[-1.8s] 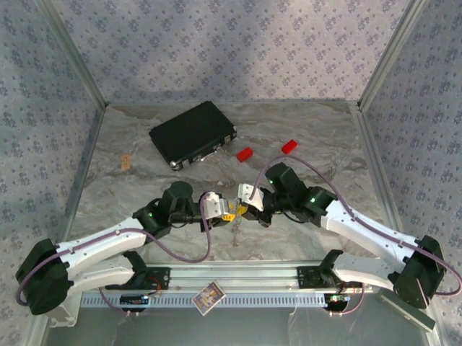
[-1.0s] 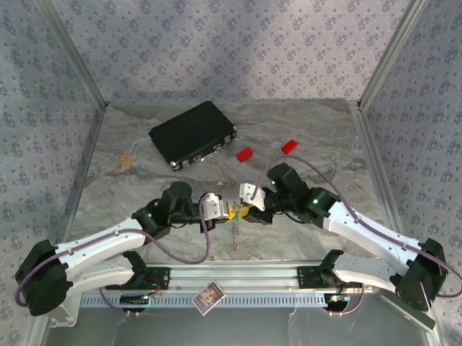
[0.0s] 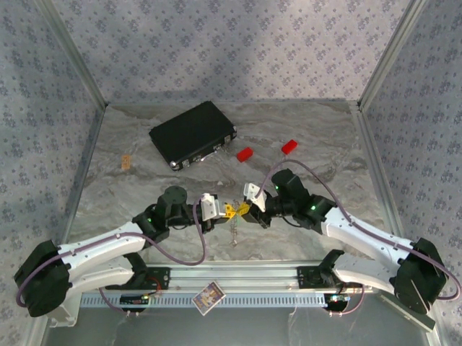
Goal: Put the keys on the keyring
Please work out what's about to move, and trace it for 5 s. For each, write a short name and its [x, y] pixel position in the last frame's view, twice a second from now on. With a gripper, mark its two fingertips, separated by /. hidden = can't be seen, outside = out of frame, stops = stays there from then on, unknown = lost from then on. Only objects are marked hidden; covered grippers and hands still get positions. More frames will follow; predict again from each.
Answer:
key with green tag: [235, 221] [238, 221] [238, 217] [238, 216] [238, 215] [237, 215] [237, 215] [238, 213] stops

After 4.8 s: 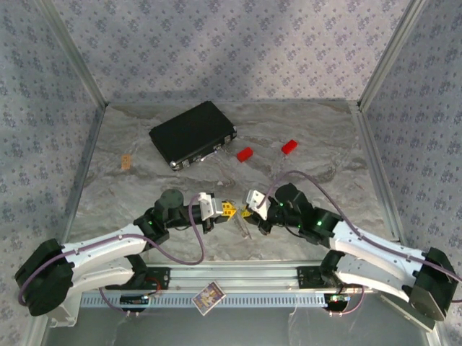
large metal keyring: [238, 218] [235, 219] [226, 226] [239, 221] [239, 221] [236, 222] [234, 221] [244, 219] [236, 219] [215, 219] [225, 218]
robot's left gripper: [235, 210]/[235, 210] [235, 210]/[235, 210] [235, 210]/[235, 210] [235, 210]/[235, 210] [235, 210]/[235, 210] [235, 211]/[235, 211] [234, 211]/[234, 211] [233, 204]/[236, 216] [209, 185]/[219, 204] [160, 170]/[183, 181] [161, 172]/[184, 180]
robot's right gripper: [241, 213]/[241, 213] [237, 215]/[237, 215] [235, 215]/[235, 215] [238, 212]/[238, 212] [242, 208]/[242, 208] [242, 212]/[242, 212] [240, 209]/[241, 209] [243, 207]/[243, 207] [243, 202]/[243, 202] [215, 203]/[215, 203] [248, 203]/[248, 202]

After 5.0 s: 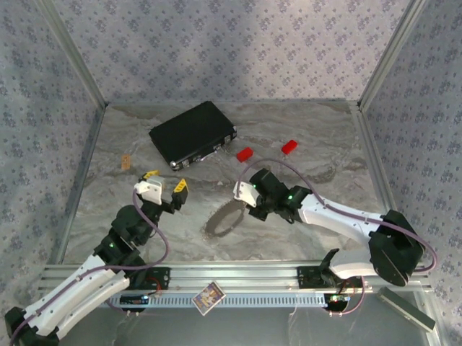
large metal keyring: [225, 218] [231, 220] [237, 221] [238, 221] [238, 221] [238, 221] [238, 221] [238, 221] [236, 221] [229, 218] [221, 223]
key with green tag: hidden hidden hidden [269, 214] [269, 214] [269, 214] [269, 214] [268, 214] [265, 212] [245, 209] [236, 216]
robot's left gripper: [161, 172]/[184, 180] [161, 172]/[184, 179] [165, 173]/[187, 180] [175, 176]/[197, 184] [180, 178]/[201, 184] [181, 179]/[202, 184] [182, 177]/[203, 183] [182, 177]/[203, 183] [182, 176]/[203, 182] [192, 177]/[205, 185] [211, 193]/[217, 204]
robot's right gripper: [248, 203]/[248, 203] [267, 210]/[267, 210] [270, 213]/[273, 202] [261, 196]/[270, 191] [259, 204]/[266, 201] [260, 209]/[265, 207] [259, 210]/[261, 208] [259, 208]/[260, 207] [256, 204]/[256, 204] [242, 197]/[242, 197] [232, 205]/[232, 204]

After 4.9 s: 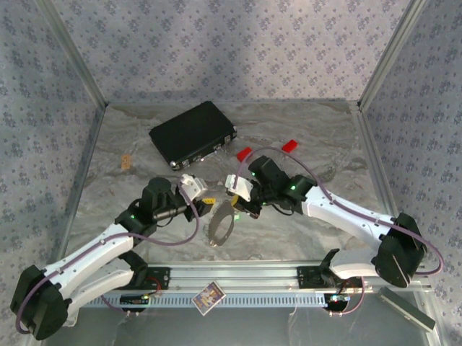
key with green tag: [237, 216] [234, 218] [231, 218] [230, 218] [229, 217] [228, 220] [228, 223] [227, 221] [224, 222] stops
robot's left gripper: [208, 189]/[214, 199] [219, 202]/[223, 214] [223, 205]/[225, 212] [224, 208]/[225, 208] [222, 204]/[222, 204] [223, 207]/[223, 208] [224, 209]/[224, 209] [224, 209]/[224, 209] [225, 209]/[225, 209] [219, 201]/[222, 211] [224, 207]/[226, 214]
robot's right gripper: [233, 204]/[233, 204] [229, 206]/[229, 206] [226, 207]/[226, 207] [225, 207]/[225, 207] [237, 204]/[240, 195] [235, 209]/[236, 203] [229, 211]/[230, 204] [228, 209]/[228, 207] stops

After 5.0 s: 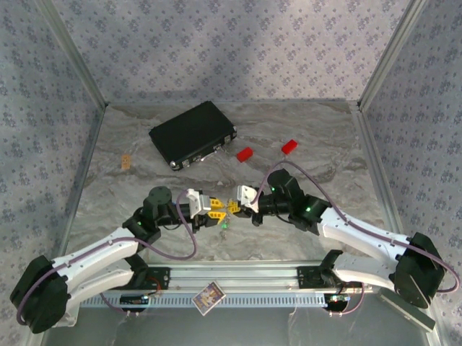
large metal keyring: [226, 221] [227, 223] [229, 223] [229, 223] [229, 223] [230, 223] [231, 223] [226, 215] [193, 192] [169, 180] [154, 181]
robot's left gripper: [225, 207]/[226, 213] [225, 209]/[225, 209] [227, 211]/[227, 211] [227, 213]/[227, 213] [227, 211]/[228, 214] [228, 210]/[228, 212] [228, 211]/[228, 211] [222, 202]/[222, 202] [196, 174]/[196, 174] [155, 162]/[155, 163] [140, 166]/[140, 166]
robot's right gripper: [228, 208]/[228, 208] [228, 209]/[228, 209] [233, 214]/[234, 205] [232, 213]/[232, 209] [231, 213]/[231, 213] [231, 213]/[231, 212] [231, 212]/[231, 212] [236, 206]/[238, 196] [232, 213]/[235, 205] [196, 235]/[199, 226] [179, 220]/[183, 212]

